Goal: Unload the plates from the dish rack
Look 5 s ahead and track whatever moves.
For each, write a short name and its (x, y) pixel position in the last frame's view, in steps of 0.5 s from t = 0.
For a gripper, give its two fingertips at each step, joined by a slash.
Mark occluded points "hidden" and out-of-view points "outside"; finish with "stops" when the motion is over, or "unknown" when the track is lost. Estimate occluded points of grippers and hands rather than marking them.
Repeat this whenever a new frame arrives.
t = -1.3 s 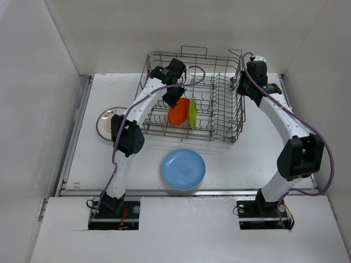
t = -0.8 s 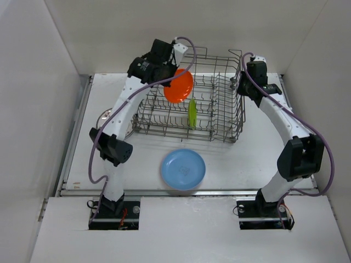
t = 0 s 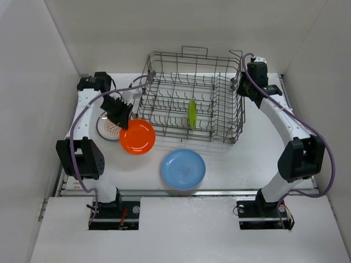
orange plate: (137, 136) (134, 156) (135, 160) stops
green plate: (192, 113) (192, 113) (192, 113) (192, 113) (192, 112) (193, 111) (193, 111) (192, 109) (193, 95) (157, 90) (128, 121)
robot's left gripper: (127, 128)/(128, 128) (124, 149)/(125, 150) (122, 145)/(128, 149) (130, 99)/(140, 109) (172, 88)/(183, 95) (183, 87)/(197, 95) (185, 100)/(195, 107) (189, 102)/(192, 103) (187, 79)/(189, 80) (162, 72)/(163, 73) (114, 121)/(116, 122)

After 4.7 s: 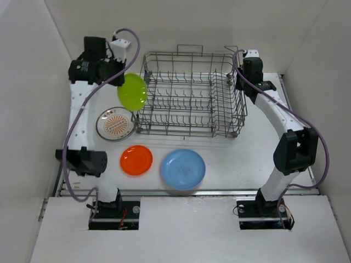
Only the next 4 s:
green plate: (132, 91) (125, 143) (127, 155) (136, 160) stops
robot's left gripper: (124, 81)/(125, 82) (118, 139)/(119, 140) (123, 140)/(124, 140) (123, 142)/(129, 147) (110, 123)/(118, 125) (104, 117)/(113, 118) (69, 121)/(92, 115) (37, 136)/(57, 121) (39, 138)/(59, 123)
robot's right gripper: (240, 82)/(240, 82) (240, 82)/(240, 82) (240, 82)/(240, 82) (240, 82)/(240, 82) (240, 82)/(240, 82) (241, 77)/(241, 77) (243, 68)/(264, 70) (294, 66)/(311, 84) (293, 68)/(310, 85)

